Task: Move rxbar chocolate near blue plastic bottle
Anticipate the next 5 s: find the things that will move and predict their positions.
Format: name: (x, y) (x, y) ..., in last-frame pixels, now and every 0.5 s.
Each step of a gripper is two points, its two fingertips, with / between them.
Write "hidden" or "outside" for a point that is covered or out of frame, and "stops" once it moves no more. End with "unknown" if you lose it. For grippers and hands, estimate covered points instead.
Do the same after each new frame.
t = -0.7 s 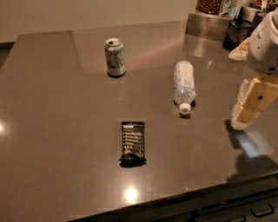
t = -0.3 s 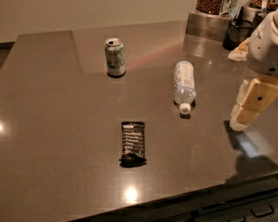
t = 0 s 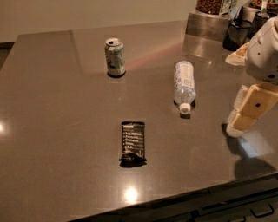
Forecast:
robot gripper: (232, 133)/(228, 60) (211, 146)/(214, 75) (189, 147)/(205, 82) (171, 141)/(203, 85) (167, 137)/(205, 85) (161, 139)/(201, 89) (149, 144)/(192, 95) (135, 150)/(182, 103) (124, 156)/(173, 111) (115, 161)/(164, 119) (107, 165)/(158, 124)

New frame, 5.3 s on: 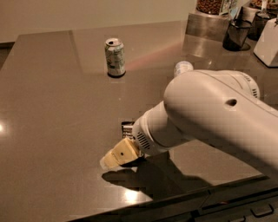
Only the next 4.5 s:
black rxbar chocolate bar: (133, 142) (133, 141) (130, 142) (141, 132) (150, 122) (163, 112) (174, 108) (177, 110) (175, 116) (175, 117)
robot gripper: (103, 165)/(155, 125) (115, 152)/(146, 134) (122, 147)/(138, 139) (132, 133)/(147, 128) (140, 123)/(155, 118) (153, 110)/(167, 107) (164, 105)/(178, 102) (170, 107)/(183, 103) (165, 114)/(194, 100) (153, 120)/(204, 88)

